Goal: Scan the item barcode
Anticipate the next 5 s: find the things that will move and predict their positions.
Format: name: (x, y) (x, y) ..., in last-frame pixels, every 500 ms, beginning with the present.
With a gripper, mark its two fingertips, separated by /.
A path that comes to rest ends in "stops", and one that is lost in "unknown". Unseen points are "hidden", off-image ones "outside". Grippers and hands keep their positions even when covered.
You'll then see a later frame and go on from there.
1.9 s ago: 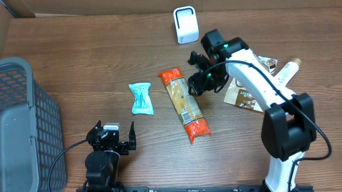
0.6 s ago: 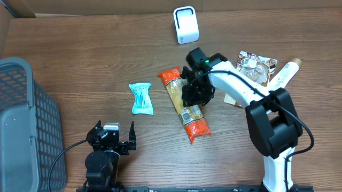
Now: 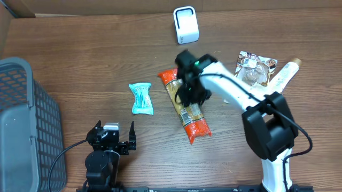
spaghetti pack with orange ends: (184, 105) (184, 105) (182, 105) (181, 108) (181, 95) (182, 70) (183, 45) (183, 19) (184, 4) (177, 2) (176, 6)
robot's right gripper: (185, 105)/(196, 101) (188, 100)/(199, 93) (184, 108)/(194, 103) (186, 107)/(187, 106) (186, 100)/(186, 100) (189, 67)/(189, 67) (198, 52)/(198, 52) (190, 23)/(190, 23) outside (185, 4)/(185, 4) (183, 8)/(183, 8)

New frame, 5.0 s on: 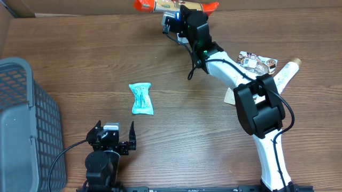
spaghetti pack with orange ends: (176, 6) (179, 15) (228, 36) (250, 67) (263, 85) stops
small teal packet: (142, 99) (142, 99) (142, 99) (142, 99) (142, 99) (142, 99) (142, 99) (141, 99) (143, 98) (158, 97) (158, 97)
brown and white pouch: (251, 82) (251, 82) (251, 82) (246, 79) (242, 77) (240, 76) stops
robot's right gripper: (183, 8)/(183, 8) (187, 17)/(187, 17) (233, 41)/(233, 41) (265, 73)/(265, 73) (249, 60)/(269, 66) (183, 59)/(199, 57) (147, 94)/(158, 91) (142, 95)/(149, 93) (148, 96)/(148, 96) (175, 88)/(175, 88) (155, 90)/(168, 86)

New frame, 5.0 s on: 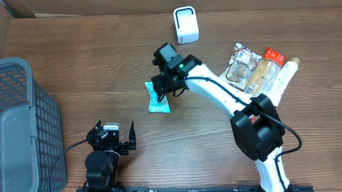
small teal packet: (158, 97) (158, 97) (158, 97) (159, 98) (166, 95) (168, 108) (183, 103) (194, 101) (194, 102) (199, 100) (208, 98)
robot's right gripper: (155, 90)/(168, 86) (145, 95)/(159, 87) (158, 94)/(161, 92) (161, 98)/(161, 98) (163, 93)/(163, 93) (169, 103)/(169, 103) (184, 99)/(190, 100) (188, 93)/(197, 91) (179, 105)/(191, 98) (187, 110)/(199, 102) (199, 110)/(208, 103)

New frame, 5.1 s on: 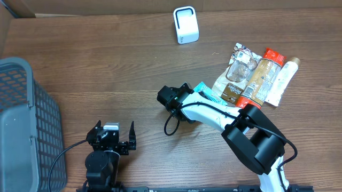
small teal packet: (209, 98) (211, 97) (201, 99) (166, 109) (156, 112) (160, 115) (161, 114) (161, 114) (163, 114) (170, 113) (175, 112)
robot's right gripper: (200, 110)/(210, 101) (203, 103)/(213, 93) (209, 102)/(209, 102) (153, 102)/(153, 101) (157, 113)/(158, 113) (161, 111)/(171, 111) (181, 101)/(189, 99) (161, 107)/(161, 107) (155, 110)/(162, 108) (159, 107)/(173, 104) (158, 111)/(179, 106)

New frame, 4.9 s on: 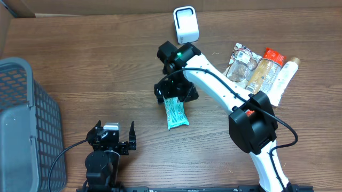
small teal packet: (175, 112) (174, 114) (178, 105) (179, 104) (176, 106) (170, 111) (164, 108) (162, 104) (160, 103) (168, 88) (182, 67)
robot's right gripper: (160, 106)/(184, 102) (151, 132)/(169, 126) (174, 111)/(194, 106) (187, 89)/(201, 78) (179, 103)/(188, 93) (169, 106)/(175, 103) (170, 104)/(170, 103) (168, 96)/(173, 95) (167, 101)/(167, 101) (175, 96)/(175, 96) (196, 68)/(196, 68)

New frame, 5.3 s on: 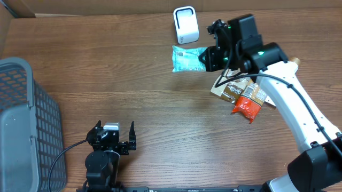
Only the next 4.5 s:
small teal packet: (191, 59) (193, 7) (194, 7) (195, 10) (196, 12) (213, 24) (256, 52) (249, 76) stops
robot's right gripper: (201, 60)/(201, 60) (199, 8)/(199, 8) (198, 13)/(198, 13) (196, 11)/(196, 11) (194, 14)/(194, 14) (221, 16)/(221, 16) (267, 59)/(267, 59) (250, 73)/(269, 83) (273, 75)/(303, 83) (287, 75)/(324, 78)

